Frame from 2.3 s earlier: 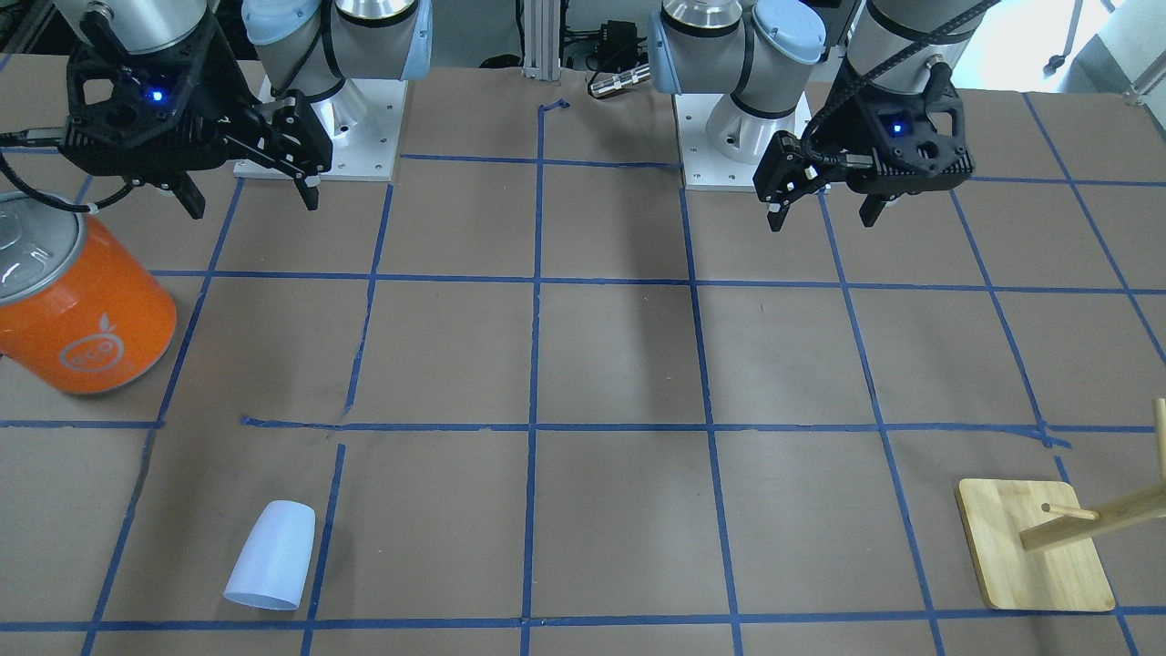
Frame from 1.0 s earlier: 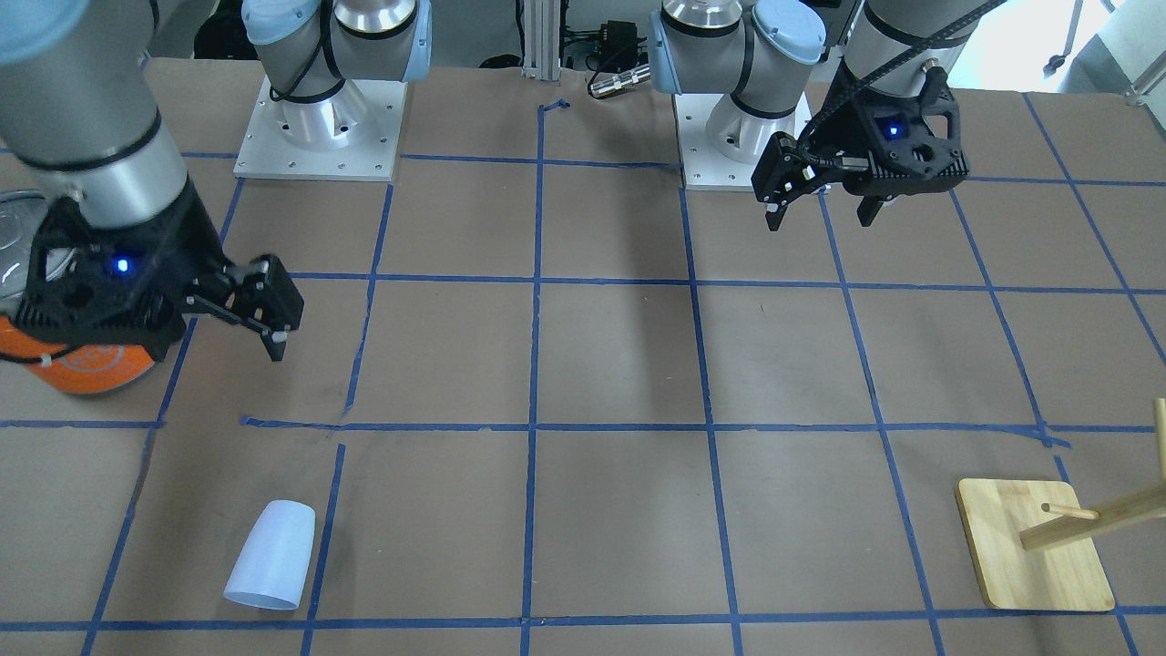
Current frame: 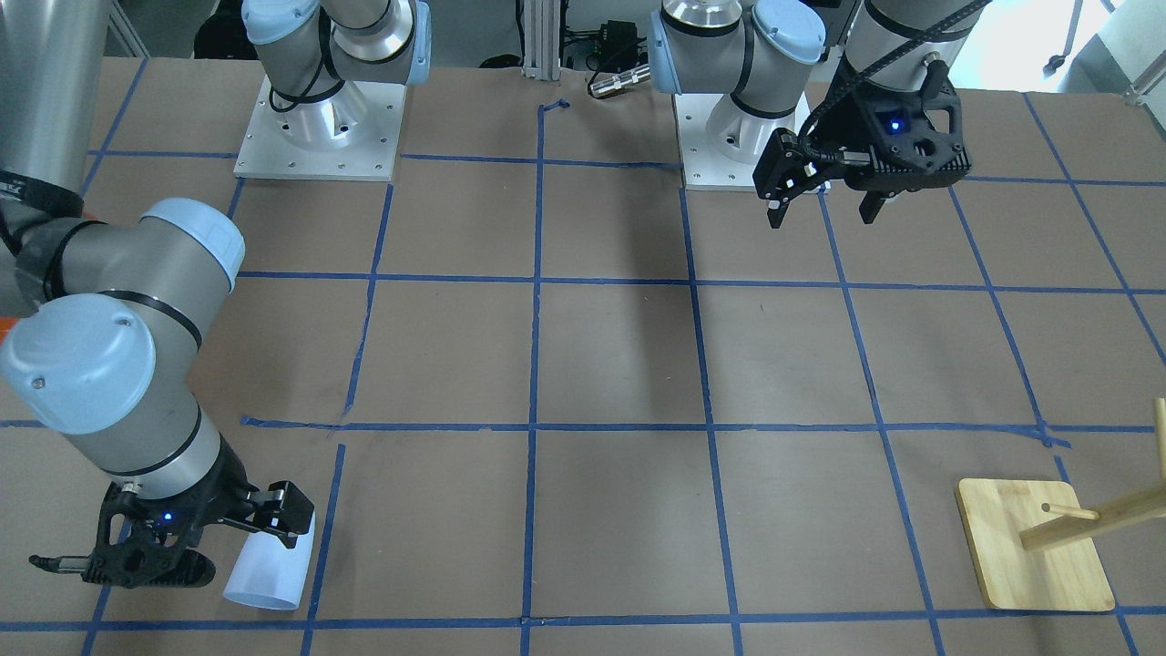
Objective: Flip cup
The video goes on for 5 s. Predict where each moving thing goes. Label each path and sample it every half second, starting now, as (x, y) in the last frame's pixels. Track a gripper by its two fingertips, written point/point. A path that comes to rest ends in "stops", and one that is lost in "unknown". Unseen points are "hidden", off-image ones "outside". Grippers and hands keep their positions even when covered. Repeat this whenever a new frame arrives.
pale blue cup: (271, 556) (271, 556) (271, 556) (271, 556) (271, 556) (269, 556) (331, 521) (415, 485) (506, 461) (559, 443) (567, 436)
robot's right gripper: (291, 538)/(203, 537) (294, 558)/(212, 556) (304, 575)/(225, 573) (311, 577)/(236, 575) (302, 578)/(253, 577) (286, 580)/(262, 579) (321, 552)/(296, 553) (452, 493)/(428, 498) (547, 451)/(527, 462) (580, 447)/(568, 462) (594, 432)/(590, 450)

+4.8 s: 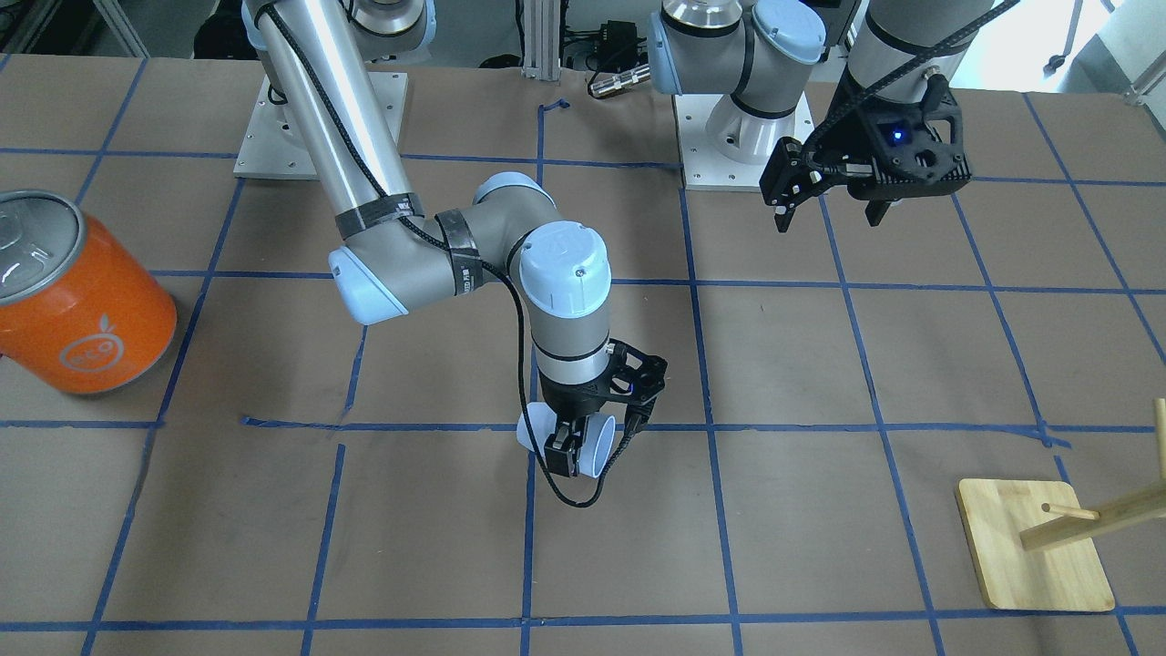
robot's left gripper: (866, 220)/(783, 227) (870, 221)/(787, 228) (870, 222)/(786, 229) (869, 225)/(786, 232) (867, 226)/(784, 233) (867, 225)/(784, 232) (860, 230)/(779, 238) (827, 297)/(749, 298) (747, 384)/(680, 378) (688, 420)/(630, 414) (640, 435)/(585, 428)
robot's right gripper: (587, 437)/(580, 454) (594, 429)/(593, 447) (590, 425)/(589, 442) (589, 421)/(589, 441) (596, 394)/(594, 453) (585, 382)/(579, 445) (529, 328)/(505, 400) (465, 236)/(418, 307) (397, 189)/(316, 239) (355, 214)/(253, 234) (340, 211)/(236, 217)

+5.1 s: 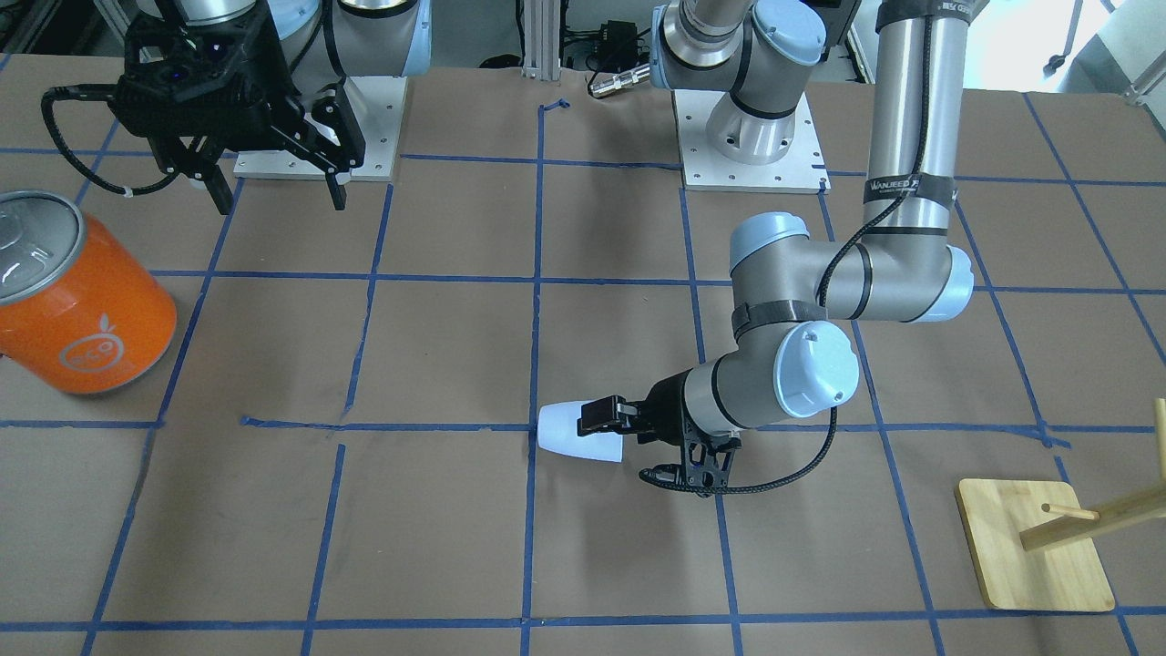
pale blue cup: (581, 430) (581, 430) (649, 441) (725, 453) (806, 484) hidden hidden hidden hidden (836, 497) (836, 497)
robot's left gripper: (637, 435)/(581, 428) (616, 428)/(564, 421) (599, 427)/(580, 425) (669, 451)/(665, 451) (784, 490)/(780, 490) (828, 511)/(823, 511) (816, 511)/(811, 510) (840, 508)/(792, 505) (873, 453)/(789, 448) (897, 303)/(806, 307) (870, 219)/(784, 224)
robot's right gripper: (339, 208)/(236, 212) (336, 197)/(235, 200) (319, 198)/(217, 199) (302, 193)/(198, 191) stops

